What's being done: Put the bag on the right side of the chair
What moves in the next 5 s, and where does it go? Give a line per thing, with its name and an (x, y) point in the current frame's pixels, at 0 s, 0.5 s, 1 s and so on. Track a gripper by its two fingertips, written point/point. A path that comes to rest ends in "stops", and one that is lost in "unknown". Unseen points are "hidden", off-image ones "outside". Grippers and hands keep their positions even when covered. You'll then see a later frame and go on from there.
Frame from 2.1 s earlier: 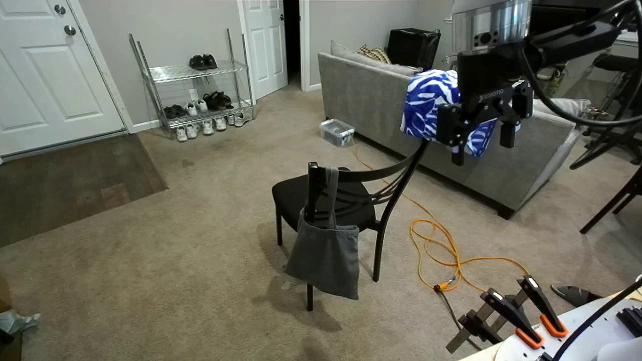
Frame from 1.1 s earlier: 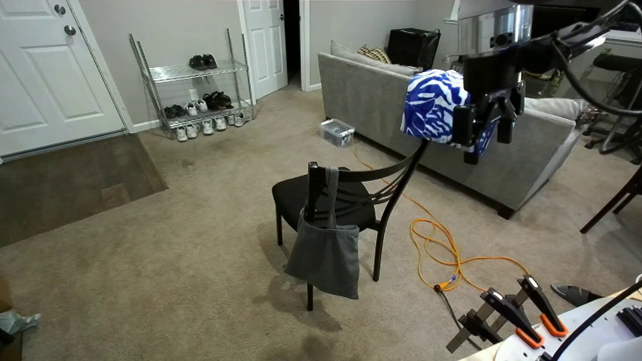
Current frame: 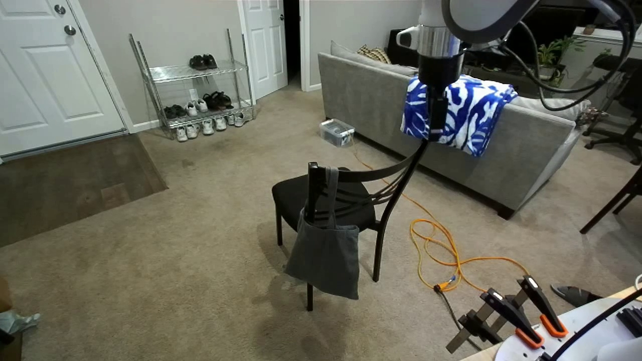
gripper: (430, 118)/(432, 139) (389, 113)/(400, 134) (359, 105)/(374, 127) (357, 106)/(372, 128) (355, 112)/(370, 133) (344, 136)/(357, 156) (336, 160)/(348, 178) (330, 160)/(342, 178) (327, 164)/(338, 181) (327, 170)/(334, 181) (327, 170)/(330, 176)

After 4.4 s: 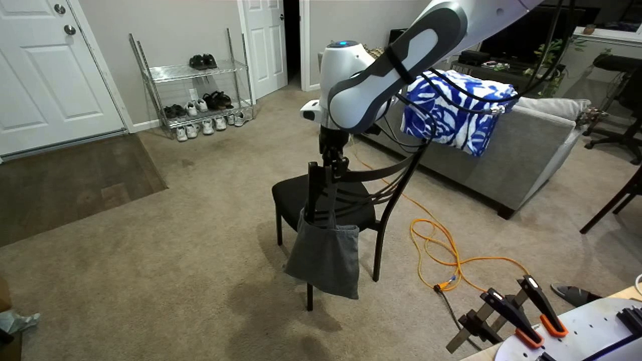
grey tote bag: (324, 250) (324, 250) (324, 250) (324, 250) (324, 250) (322, 250) (321, 252) (321, 250) (322, 240) (322, 233) (304, 232)
gripper: (327, 169)/(335, 182) (327, 171)/(330, 176) (324, 164)/(332, 177) (323, 158)/(334, 176) (322, 157)/(332, 173) (323, 164)/(327, 172) (323, 167)/(325, 171) (324, 165)/(325, 169) (319, 139)/(320, 141) (313, 136)/(314, 138) (287, 137)/(288, 139)

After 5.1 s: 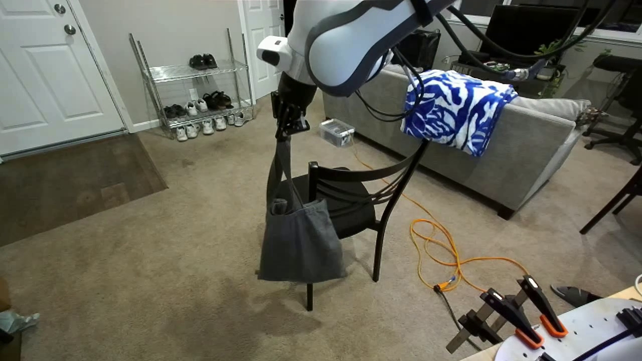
grey tote bag: (298, 233) (285, 246) (334, 240) (349, 235) (364, 236) (393, 234) (410, 231) (419, 228) (429, 225) (445, 228) (462, 231)
gripper: (280, 138)/(282, 140) (293, 145)/(295, 147) (322, 123)/(324, 124) (350, 115)/(353, 116) (401, 115)/(404, 115) (431, 112)/(434, 112) (462, 121)/(465, 120) (477, 124)/(480, 124) (492, 126)/(495, 126) (504, 132)/(506, 132) (497, 130)/(499, 131)

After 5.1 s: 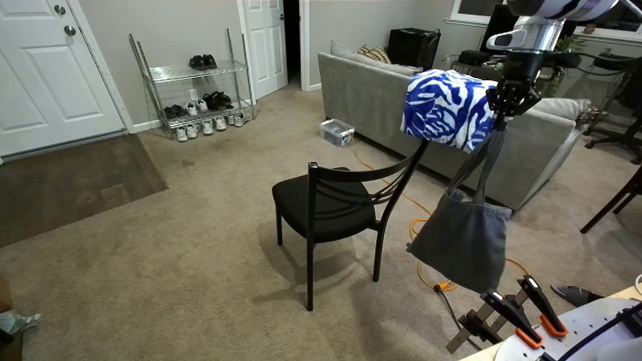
grey tote bag: (464, 232) (438, 226) (478, 236) (457, 225) (451, 214) (445, 204) (447, 201) (460, 210) (448, 202) (448, 195) (433, 194)
gripper: (497, 130)/(499, 131) (497, 130)/(499, 131) (501, 131)/(503, 132) (522, 132)/(524, 132) (516, 130)/(518, 131) (500, 116)/(501, 117) (496, 114)/(497, 114) (495, 114)/(497, 114) (487, 109)/(489, 110) (472, 107)/(473, 107) (457, 105)/(459, 105)

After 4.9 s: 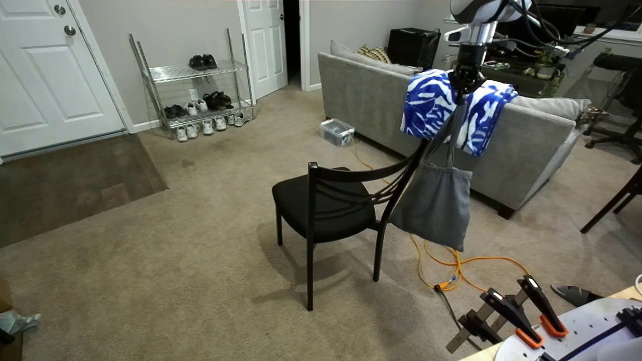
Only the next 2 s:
grey tote bag: (434, 195) (426, 194) (425, 198) (423, 201) (421, 202)
gripper: (459, 105)/(460, 105) (448, 107)/(450, 107) (439, 105)/(441, 106) (433, 110)/(435, 110) (429, 112)/(431, 112)

